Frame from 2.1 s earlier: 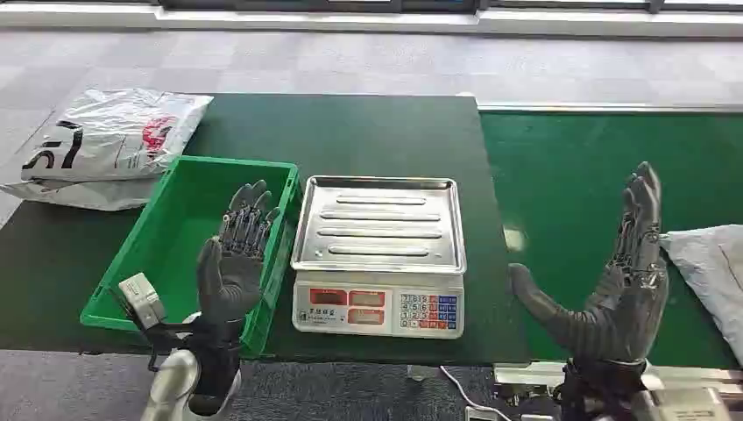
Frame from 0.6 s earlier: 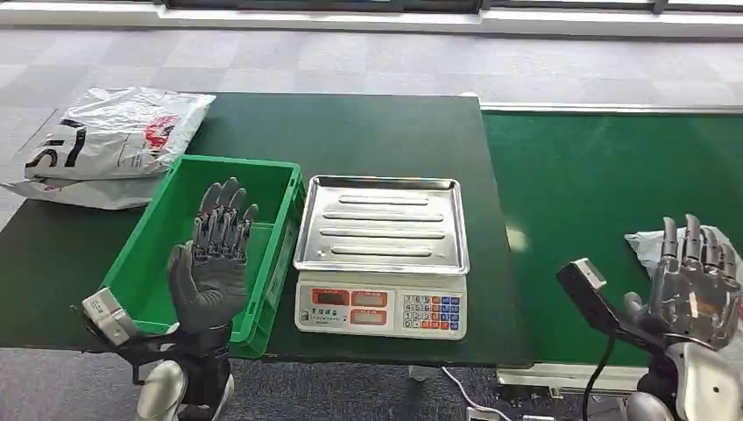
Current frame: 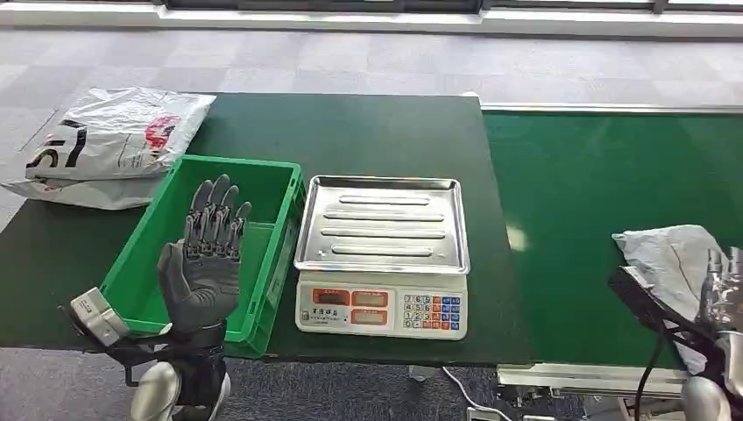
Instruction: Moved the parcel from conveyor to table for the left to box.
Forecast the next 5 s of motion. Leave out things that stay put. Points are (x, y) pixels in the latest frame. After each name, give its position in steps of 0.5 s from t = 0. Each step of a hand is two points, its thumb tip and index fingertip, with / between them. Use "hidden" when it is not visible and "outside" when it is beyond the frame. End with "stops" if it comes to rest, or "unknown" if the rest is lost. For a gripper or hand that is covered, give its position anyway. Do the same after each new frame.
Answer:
grey plastic parcel: (685, 297) (676, 300) (667, 302) (659, 304) (649, 305) (635, 303) (621, 301) (610, 298) (601, 294) (630, 207) (670, 91)
left robot hand: (169, 244)/(207, 183) (169, 247)/(207, 185) (167, 249)/(204, 188) (165, 252)/(200, 192) (165, 252)/(199, 194) (167, 251)/(202, 194) (168, 251)/(204, 193) (168, 251)/(204, 194) (167, 252)/(203, 196) (160, 257)/(193, 199) (150, 263)/(181, 201)
right robot hand: (687, 322)/(714, 251) (693, 326)/(716, 258) (696, 331)/(723, 275) (698, 335)/(731, 292) (688, 340)/(723, 305) (661, 343)/(680, 301) (632, 338)/(641, 293) (611, 330)/(620, 290) (597, 323)/(606, 288) (624, 251)/(639, 221) (660, 154)/(683, 129)

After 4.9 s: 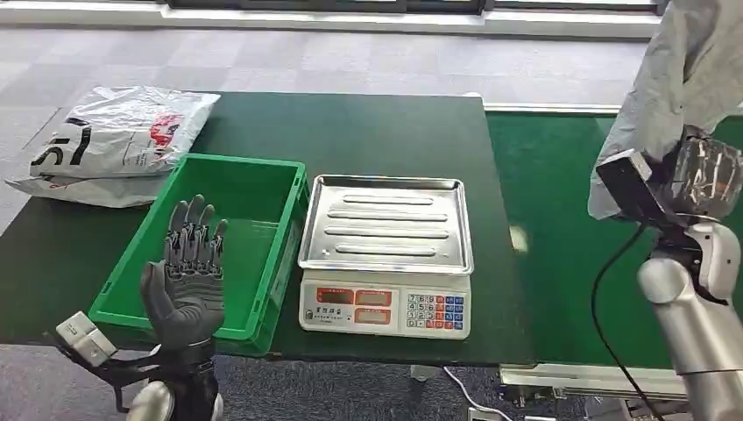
grey plastic parcel: (673, 93) (656, 84) (593, 72) (396, 102) (321, 151) (327, 214) stops
left robot hand: (150, 264)/(181, 202) (151, 258)/(182, 198) (165, 245)/(195, 188) (181, 239)/(216, 182) (187, 233)/(225, 176) (188, 227)/(228, 170) (199, 231)/(238, 174) (207, 235)/(244, 178) (187, 236)/(209, 174) (271, 258)/(266, 194) (339, 282)/(331, 220)
right robot hand: (662, 156)/(685, 131) (652, 149)/(676, 121) (589, 131)/(611, 101) (425, 184)/(434, 139) (349, 208)/(349, 149) (332, 213)/(326, 140) (365, 212)/(351, 141) (369, 216)/(356, 144) (426, 245)/(519, 183) (462, 251)/(606, 199) (491, 250)/(681, 207)

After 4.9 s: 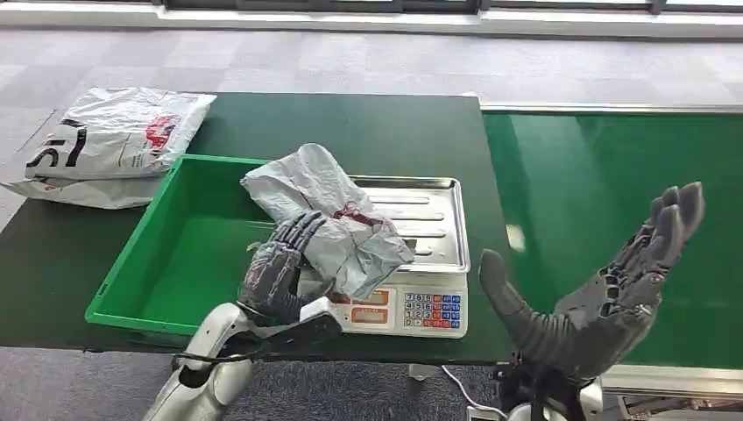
grey plastic parcel: (327, 216) (341, 213) (363, 210) (361, 206) (329, 205) (316, 204) (311, 210) (305, 217) (309, 217) (306, 214) (292, 197)
left robot hand: (332, 283)/(317, 215) (366, 280)/(387, 238) (378, 274)/(410, 236) (376, 268)/(396, 241) (374, 255)/(392, 226) (366, 252)/(382, 224) (360, 259)/(377, 230) (352, 274)/(369, 244) (352, 275)/(368, 245) (347, 270)/(364, 241) (334, 247)/(349, 216)
right robot hand: (489, 252)/(671, 208) (502, 243)/(721, 200) (509, 242)/(740, 221) (511, 229)/(741, 221) (514, 230)/(741, 223) (528, 237)/(741, 250) (527, 236)/(741, 246) (521, 231)/(738, 221) (515, 233)/(738, 217) stops

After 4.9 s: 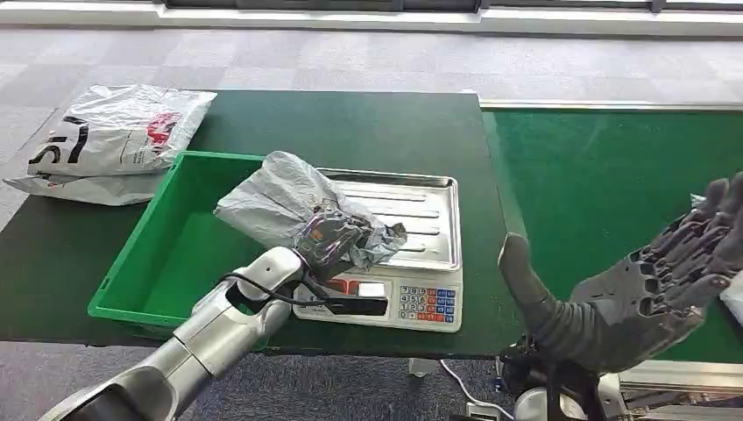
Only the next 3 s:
grey plastic parcel: (306, 210) (236, 145) (199, 157) (162, 170) (154, 180) (176, 193) (178, 207)
white plastic parcel with red print: (728, 264) (722, 268) (716, 269) (711, 271) (704, 272) (697, 273) (693, 273)
left robot hand: (346, 263)/(363, 233) (286, 181)/(290, 149) (251, 179)/(251, 150) (216, 177)/(213, 151) (206, 179)/(191, 146) (225, 182)/(195, 135) (230, 179)/(196, 131)
right robot hand: (513, 236)/(737, 215) (514, 233)/(737, 215) (515, 235)/(737, 220) (516, 237)/(737, 224) (515, 240)/(737, 227) stops

